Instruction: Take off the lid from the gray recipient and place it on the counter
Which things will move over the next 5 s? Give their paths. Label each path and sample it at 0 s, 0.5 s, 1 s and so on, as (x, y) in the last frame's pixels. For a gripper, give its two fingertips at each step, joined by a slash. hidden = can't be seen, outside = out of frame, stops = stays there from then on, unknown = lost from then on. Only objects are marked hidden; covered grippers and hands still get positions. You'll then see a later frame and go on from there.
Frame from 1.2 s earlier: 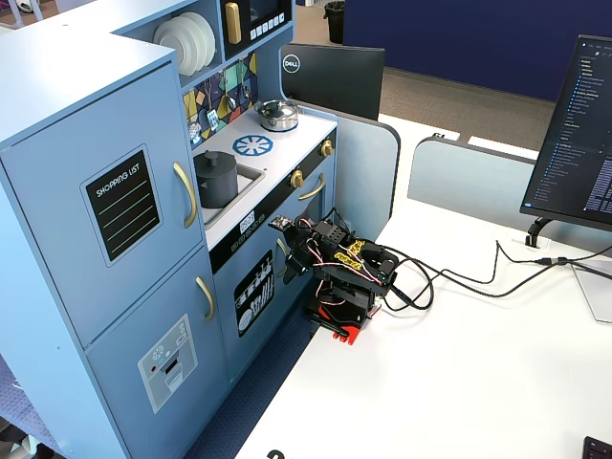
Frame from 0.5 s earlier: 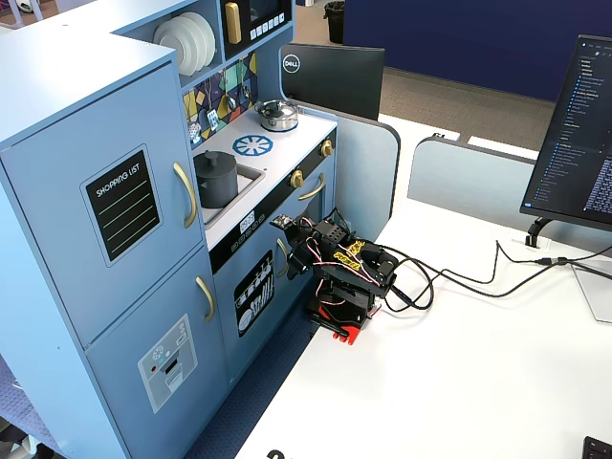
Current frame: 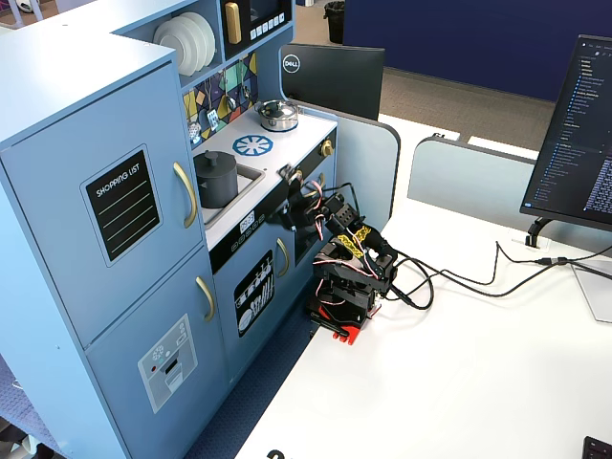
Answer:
gray round pot lid: (213, 164) (213, 164) (213, 164) (213, 164) (213, 163) (213, 163) (236, 135) (249, 143) (262, 151) (273, 157) (273, 157)
black robot gripper: (266, 221)/(268, 219) (241, 186)/(243, 184) (222, 166)/(228, 161) (211, 168)/(225, 157) (200, 168)/(212, 158) (202, 162)/(207, 157) (229, 132)/(233, 128) (242, 139)/(248, 136) (256, 147)/(262, 145) (266, 152)/(274, 150) (260, 146)/(274, 146)

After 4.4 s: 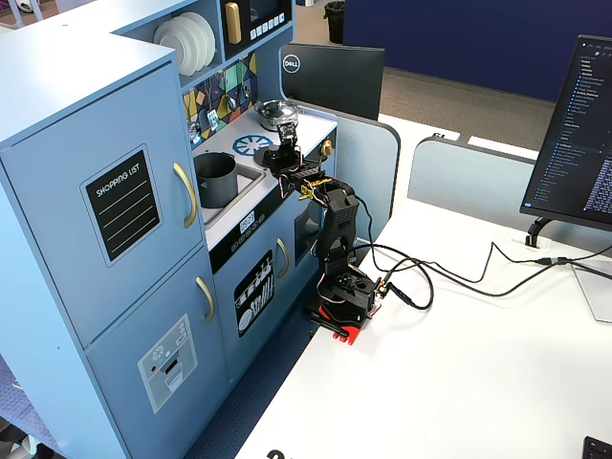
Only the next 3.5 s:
black robot gripper: (267, 153)/(274, 151) (261, 147)/(274, 147) (259, 154)/(275, 154) (271, 209)/(277, 208) (281, 263)/(284, 261) (287, 282)/(288, 280) stops

